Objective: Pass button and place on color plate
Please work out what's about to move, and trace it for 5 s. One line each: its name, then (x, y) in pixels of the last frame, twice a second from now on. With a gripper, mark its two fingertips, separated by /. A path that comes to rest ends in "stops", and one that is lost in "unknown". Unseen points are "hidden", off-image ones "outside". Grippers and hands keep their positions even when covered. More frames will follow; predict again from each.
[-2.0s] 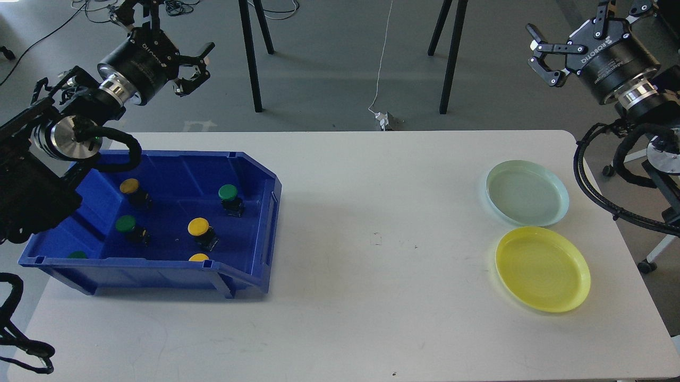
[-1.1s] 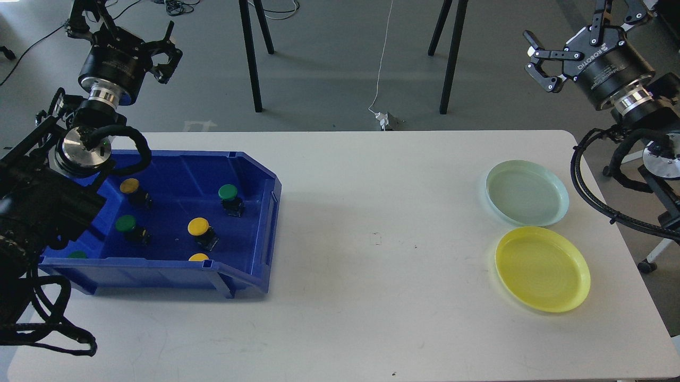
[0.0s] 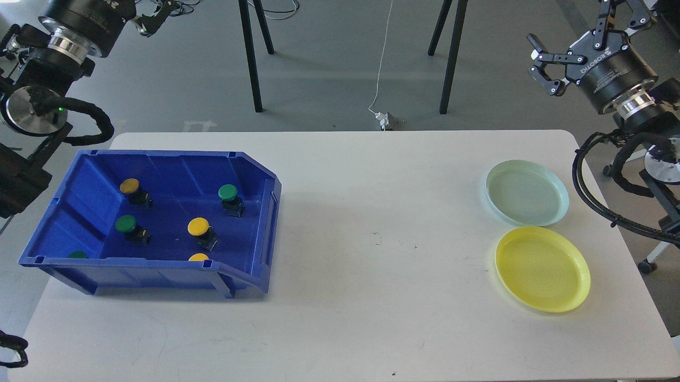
yellow push button: (203, 233) (203, 233) (203, 233) (203, 233) (203, 233) (203, 233) (203, 233) (203, 233) (203, 233) (205, 221) (215, 170)
robot's left gripper: outside outside (211, 10)/(206, 55) (248, 162)/(223, 159) (240, 210)/(211, 198) (212, 212)/(181, 197) (218, 227)/(188, 213) (215, 230)/(184, 217) (212, 235)/(190, 226) (203, 232)/(197, 229) (200, 203)/(198, 202)
robot's right gripper: outside/(533, 32) outside/(533, 42) outside/(538, 40) outside/(536, 46) (591, 3)/(539, 49) (594, 10)/(542, 55) (594, 11)/(542, 56) (599, 12)/(546, 56) (600, 16)/(547, 59) (600, 19)/(547, 62) (604, 20)/(550, 62)

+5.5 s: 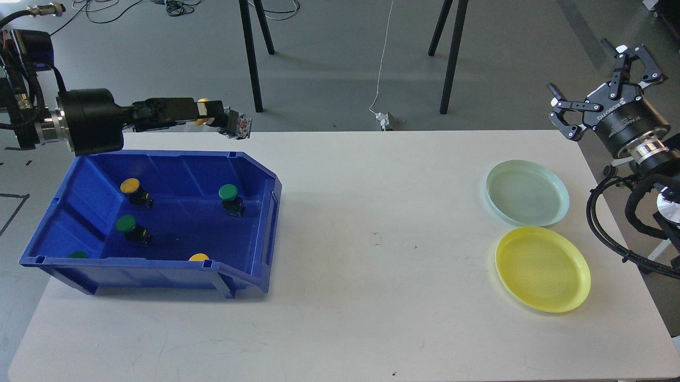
yellow push button: (224, 120) (296, 73) (355, 60) (355, 56) (350, 50) (349, 49) (362, 48) (487, 56) (569, 184) (560, 256) (543, 272)
robot's left gripper: (207, 121)/(205, 121) (323, 43)/(323, 46) (343, 56)/(343, 59) (343, 54)/(343, 57) (337, 48)/(336, 51) (335, 46)/(335, 50) (320, 24)/(321, 58) (314, 15)/(318, 56) (311, 14)/(316, 56) (311, 14)/(316, 55) outside/(305, 43)
robot's right gripper: (606, 39)/(555, 80) (557, 43)/(519, 95) (457, 42)/(432, 97) (391, 28)/(371, 85) (362, 29)/(351, 66) (351, 43)/(349, 51) (355, 43)/(355, 44) (446, 41)/(445, 41) (574, 184)/(573, 184) (568, 251)/(560, 257) (567, 248)/(533, 273)

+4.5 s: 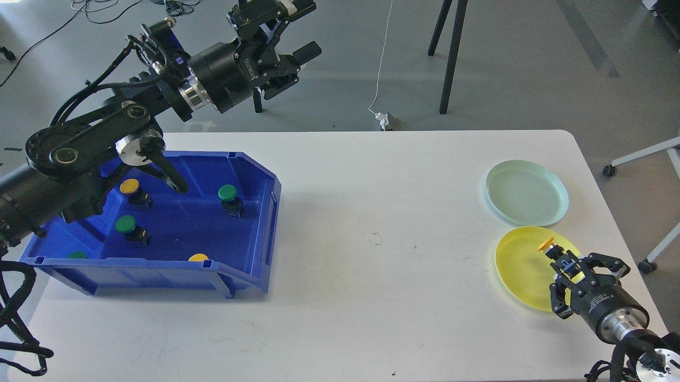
yellow push button: (560, 258) (542, 273) stops
robot's left gripper: (311, 14)/(316, 55) outside/(303, 41) outside/(292, 18) outside/(282, 5) outside outside (171, 117)/(142, 124) (152, 177)/(116, 170) (132, 213)/(94, 202) (142, 216)/(105, 206) (141, 223)/(106, 216)
robot's right gripper: (568, 251)/(559, 258) (567, 247)/(533, 272) (577, 235)/(539, 262) (581, 230)/(542, 256) (579, 228)/(539, 254) (590, 108)/(543, 145) (546, 39)/(511, 88) (546, 59)/(511, 106) (567, 47)/(529, 94) (568, 53)/(530, 99) (568, 56)/(530, 102)

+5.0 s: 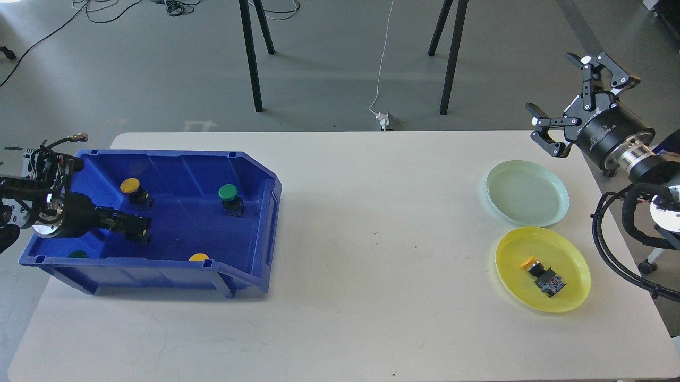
green push button: (132, 230) (132, 230) (132, 230) (134, 230) (139, 228) (150, 217) (127, 202) (147, 176) (186, 124) (347, 118) (373, 122)
robot's left gripper: (142, 222)/(106, 215) (136, 234)/(112, 229) (132, 236)/(111, 231) (135, 230)/(111, 225) (132, 226)/(129, 225) (143, 215)/(141, 214) (114, 199)/(111, 198) (126, 180)/(124, 180) (161, 120)/(159, 122) (327, 112)/(326, 115) (360, 120)/(360, 123)
robot's right gripper: (568, 56)/(530, 102) (567, 58)/(530, 104) (567, 64)/(530, 110) (567, 65)/(530, 110) (563, 73)/(527, 117) (562, 77)/(527, 120) (569, 72)/(532, 115) (571, 71)/(533, 114) (577, 78)/(539, 119) (565, 74)/(529, 117) (496, 92)/(463, 137)

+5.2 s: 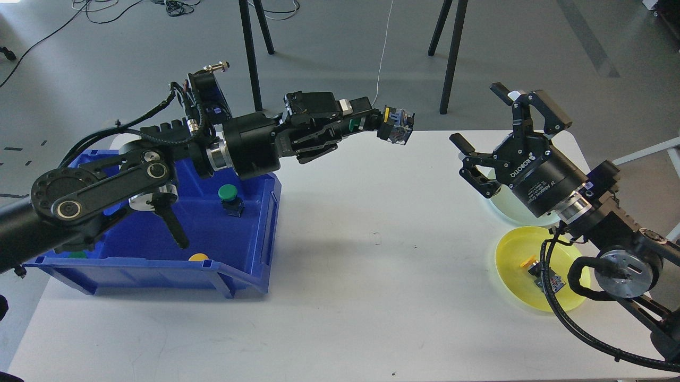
green push button: (382, 124) (384, 125) (384, 125) (384, 125) (384, 125) (404, 118) (492, 135) (548, 172) (547, 186) (533, 178) (533, 178)
robot's left gripper: (365, 120)/(364, 123) (366, 122)/(365, 125) (366, 121)/(366, 125) (366, 122)/(366, 125) (368, 118)/(365, 130) (357, 99)/(354, 130) (359, 98)/(356, 131) (359, 98)/(356, 131) (358, 97)/(356, 130) (340, 75)/(344, 116) unknown
robot's right gripper: (494, 86)/(456, 133) (442, 94)/(405, 143) (413, 93)/(381, 144) (393, 99)/(378, 125) (380, 113)/(379, 113) (401, 109)/(400, 109) (554, 143)/(554, 143) (562, 176)/(561, 183) (566, 162)/(557, 197) (547, 116)/(530, 155) unknown

